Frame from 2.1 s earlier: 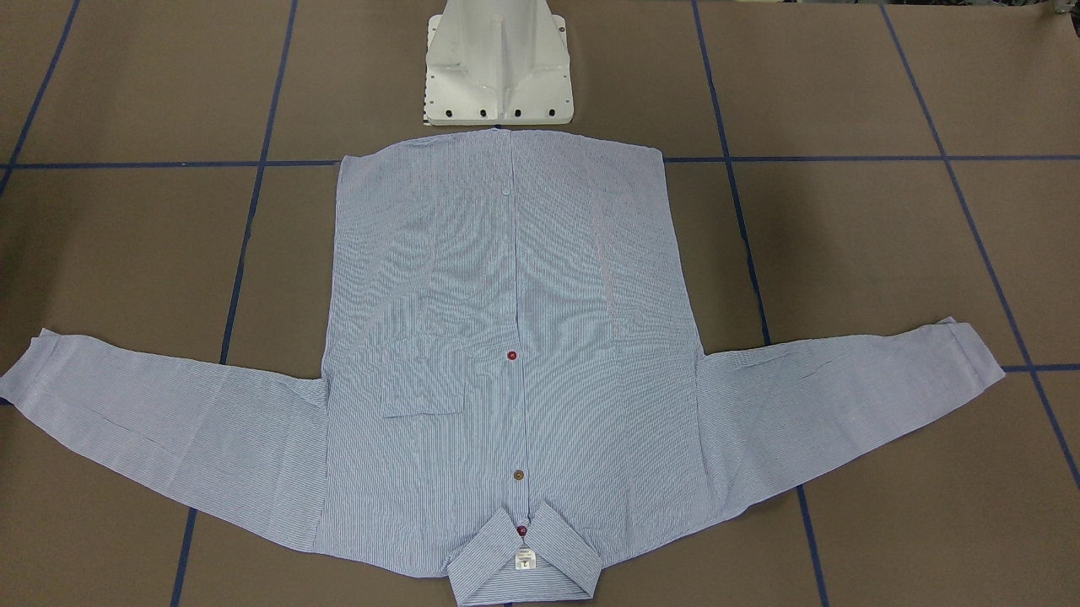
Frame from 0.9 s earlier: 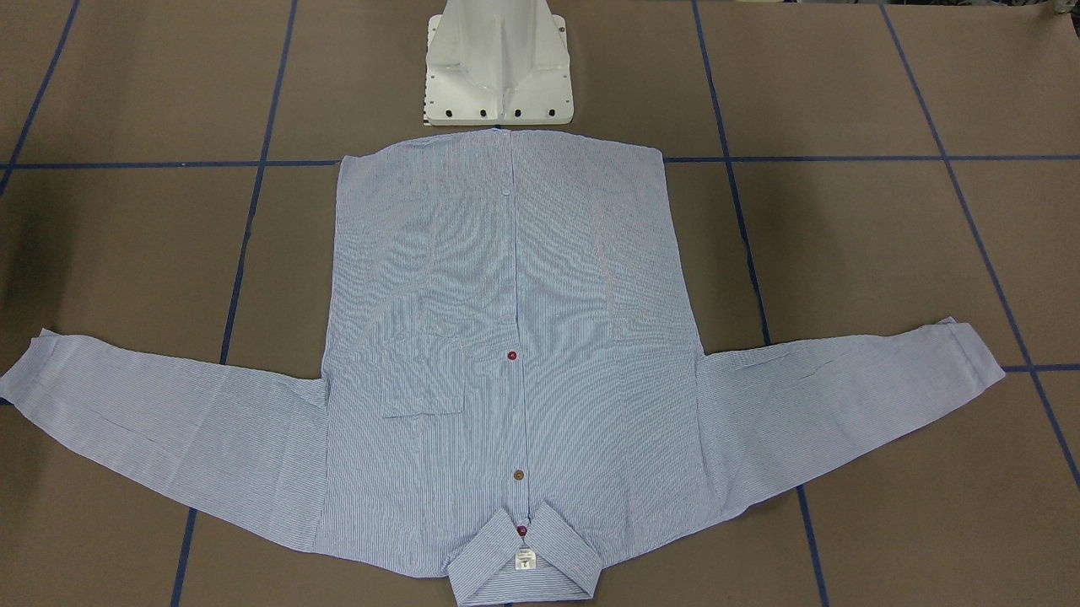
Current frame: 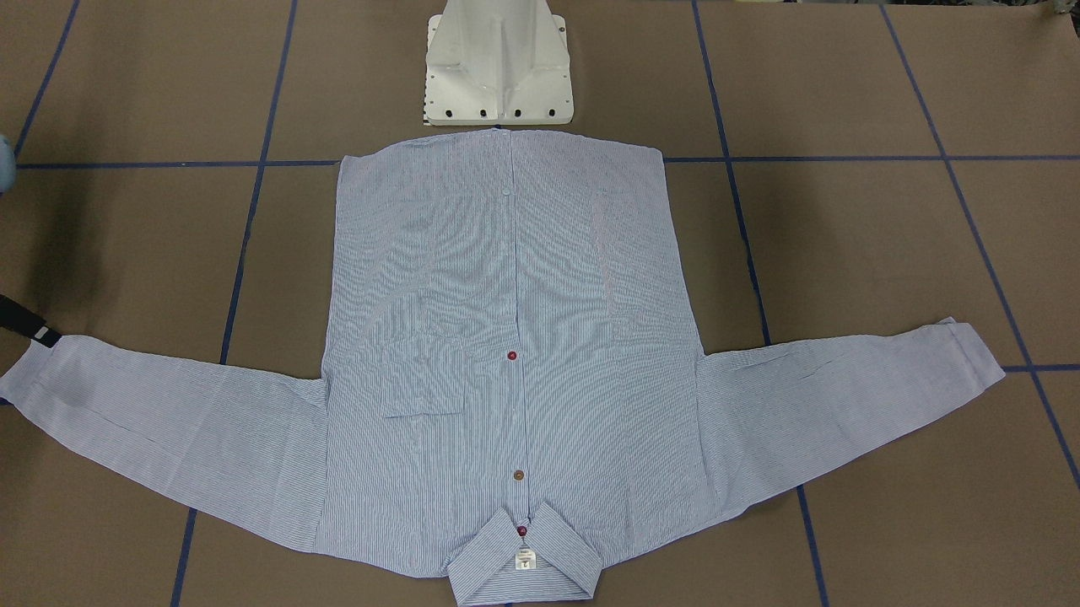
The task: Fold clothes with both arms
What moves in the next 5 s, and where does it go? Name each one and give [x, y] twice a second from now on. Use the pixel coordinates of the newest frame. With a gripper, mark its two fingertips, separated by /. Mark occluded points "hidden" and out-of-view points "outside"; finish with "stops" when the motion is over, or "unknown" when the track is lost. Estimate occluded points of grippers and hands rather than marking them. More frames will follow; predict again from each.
blue striped shirt: [506, 384] [506, 384] [506, 384] [506, 384] [507, 384] [530, 383] [549, 382] [555, 380] stops
robot's right gripper: [55, 342]/[20, 327] [61, 344]/[28, 328] [60, 349]/[31, 334] [57, 346]/[55, 345] [78, 358]/[78, 357] [243, 384]/[241, 384] [470, 393]/[469, 392] [554, 377]/[553, 377] [571, 370]/[570, 369] [591, 375]/[590, 375] [607, 369]/[606, 369]

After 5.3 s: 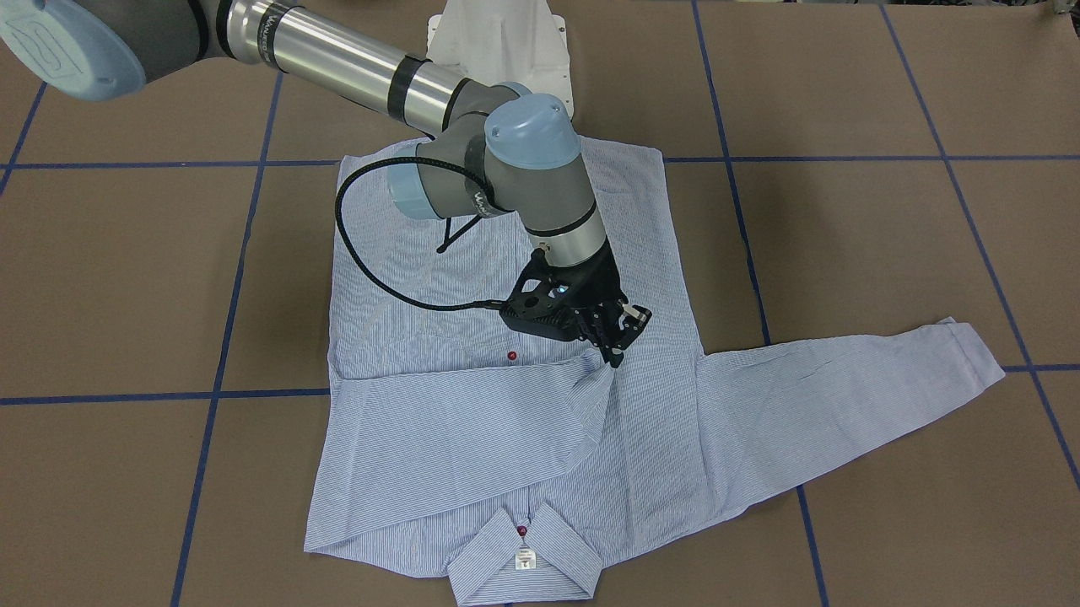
robot's left gripper: outside outside outside/[1067, 278] [1019, 309]/[972, 307] [990, 314]/[954, 314] [978, 323]/[952, 324] [972, 330]/[945, 331] [972, 330]/[946, 331] [970, 328]/[948, 328] [951, 331]/[951, 331] [825, 364]/[824, 364]
robot's right gripper: [616, 363]/[614, 363] [640, 361]/[602, 353] [636, 363]/[578, 348] [551, 368]/[499, 352] [527, 362]/[477, 347] [519, 365]/[470, 349] [518, 365]/[469, 349] [520, 365]/[470, 349] [522, 363]/[472, 348] [524, 356]/[474, 342] [440, 381]/[392, 363]

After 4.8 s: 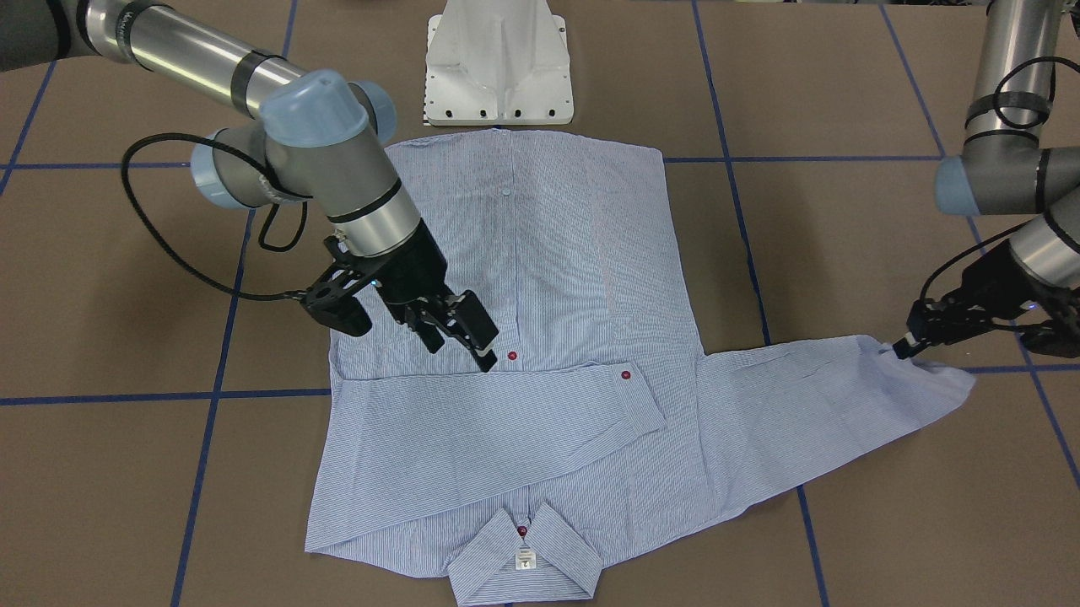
blue striped shirt: [557, 378] [540, 373] [523, 369] [517, 368] stops
robot's left gripper: [896, 354]/[895, 354] [666, 366]/[666, 366] [488, 369]/[487, 369] [421, 338]/[420, 338] [407, 327]/[402, 326] [428, 320]/[367, 302] [536, 275]/[479, 254] [657, 284]/[604, 265] [693, 294]/[644, 279] stops
robot's right gripper: [485, 368]/[437, 351] [311, 408]/[264, 387] [107, 416]/[60, 399] [80, 415]/[34, 399] [60, 416]/[15, 399] [81, 416]/[39, 394] [307, 318]/[269, 294] [391, 209]/[354, 188] [378, 180]/[346, 158] [369, 174]/[338, 152] [366, 173]/[339, 154]

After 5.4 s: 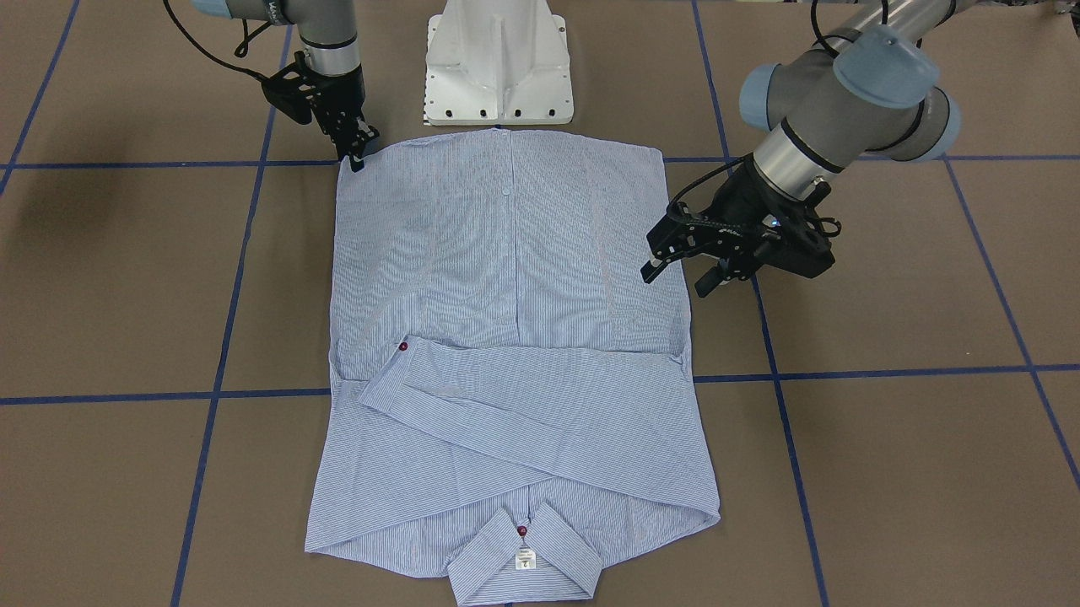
robot's left gripper: [696, 294]/[646, 279] [693, 275]/[646, 266] [689, 207]/[648, 203] [659, 171]/[623, 174] [661, 164]/[628, 169] [668, 160]/[636, 167] [660, 156]/[636, 162] [649, 152]/[648, 153] [661, 125]/[661, 126] [657, 110]/[657, 110] [675, 204]/[674, 204]
robot's right gripper: [358, 171]/[346, 162] [353, 161]/[352, 160] [346, 155]/[345, 154] [345, 156]/[344, 155] [346, 155]/[346, 155] [348, 155]/[347, 154] [348, 155]/[347, 155] [347, 155]/[346, 155] [351, 144]/[350, 144] [337, 148]/[337, 147] [326, 209]/[325, 209]

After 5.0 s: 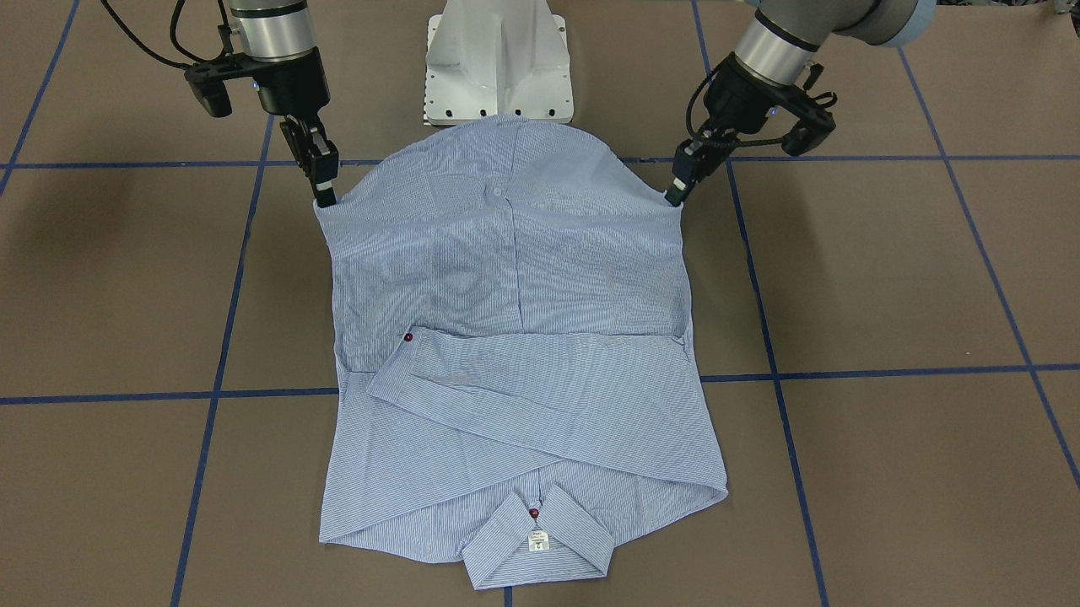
blue striped shirt: [516, 356] [521, 399] [524, 415] [527, 427] [528, 433] stops
robot's left gripper: [672, 199]/[671, 199] [737, 254]/[736, 254] [736, 330]/[736, 330] [734, 413]/[734, 413] [732, 454]/[732, 454] [732, 471]/[731, 471] [743, 479]/[740, 483] [757, 459]/[728, 486] [768, 435]/[737, 459] stops
robot's right gripper: [328, 205]/[327, 205] [292, 281]/[291, 280] [294, 365]/[293, 364] [313, 418]/[312, 417] [321, 450]/[321, 449] [330, 465]/[330, 464] [328, 490]/[325, 482] [335, 486]/[323, 441] [330, 373]/[316, 338] [346, 345]/[329, 313] [355, 338]/[338, 309]

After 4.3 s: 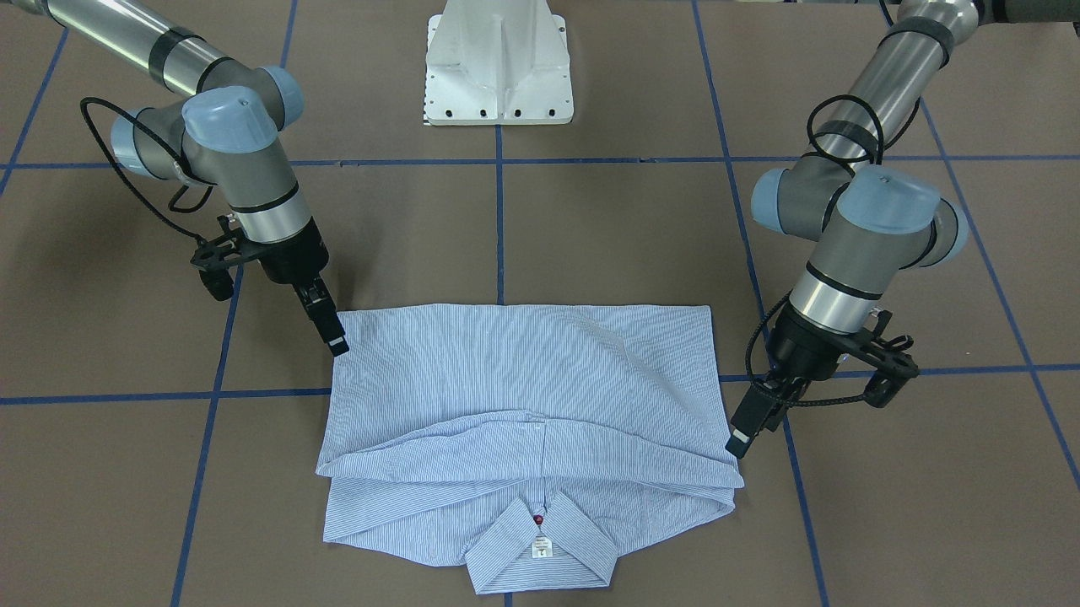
blue striped shirt: [533, 438] [533, 438] [533, 438] [517, 425] [489, 374] [456, 298] [434, 246] [434, 246] [434, 246] [439, 249] [447, 252]
robot's left gripper: [766, 430]/[735, 454] [765, 429]/[734, 453] [766, 429]/[735, 453] [765, 429]/[734, 452] [745, 404]/[713, 422] [718, 334]/[685, 340] [692, 264]/[660, 268] [647, 237]/[617, 249] [634, 240]/[606, 253] [628, 250]/[609, 259] [624, 257]/[614, 262]
robot's right gripper: [341, 353]/[325, 320] [352, 340]/[334, 308] [354, 335]/[342, 316] [343, 314]/[342, 314] [350, 215]/[349, 214] [367, 104]/[366, 103] [373, 60]/[356, 50] [361, 114]/[331, 92] [352, 167]/[325, 143] stops

